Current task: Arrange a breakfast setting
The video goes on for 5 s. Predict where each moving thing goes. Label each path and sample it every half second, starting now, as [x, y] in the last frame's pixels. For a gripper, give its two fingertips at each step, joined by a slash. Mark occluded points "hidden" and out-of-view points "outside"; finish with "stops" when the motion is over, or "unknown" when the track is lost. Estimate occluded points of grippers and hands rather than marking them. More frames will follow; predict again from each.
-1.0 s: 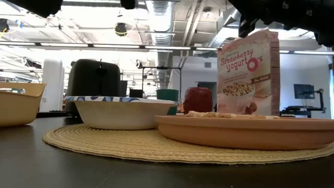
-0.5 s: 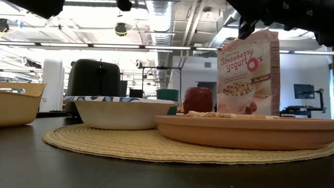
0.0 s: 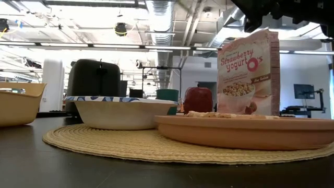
gold spoon: hidden [88, 4] [70, 57] [52, 103] [38, 119] [40, 119] [41, 121] [41, 123] stops
left gripper: outside [102, 10]/[101, 4] [86, 49]/[88, 45] [72, 87]/[77, 83] [70, 113]/[74, 109] [67, 117]/[71, 114] [69, 118]/[76, 115] [72, 119]/[81, 116] [73, 105]/[86, 99] [74, 82]/[89, 70] [74, 59]/[93, 41]
right gripper: [247, 31]/[231, 0] [246, 41]/[222, 9] [246, 43]/[221, 15] [245, 45]/[220, 19] [245, 45]/[220, 19] [245, 45]/[220, 19] [245, 46]/[219, 19] [245, 46]/[219, 20] [252, 47]/[227, 23] [262, 49]/[240, 28] [272, 51]/[253, 34]

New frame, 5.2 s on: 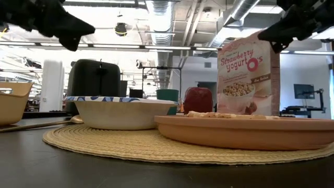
left gripper: [75, 50]/[94, 29] [66, 57]/[87, 37] [57, 65]/[79, 45] [59, 62]/[76, 43] [60, 59]/[73, 40] [62, 57]/[70, 38] [66, 56]/[68, 37] stops
right gripper: [277, 52]/[258, 36] [283, 63]/[264, 42] [289, 74]/[270, 49] [288, 73]/[270, 46] [288, 72]/[270, 44] stops

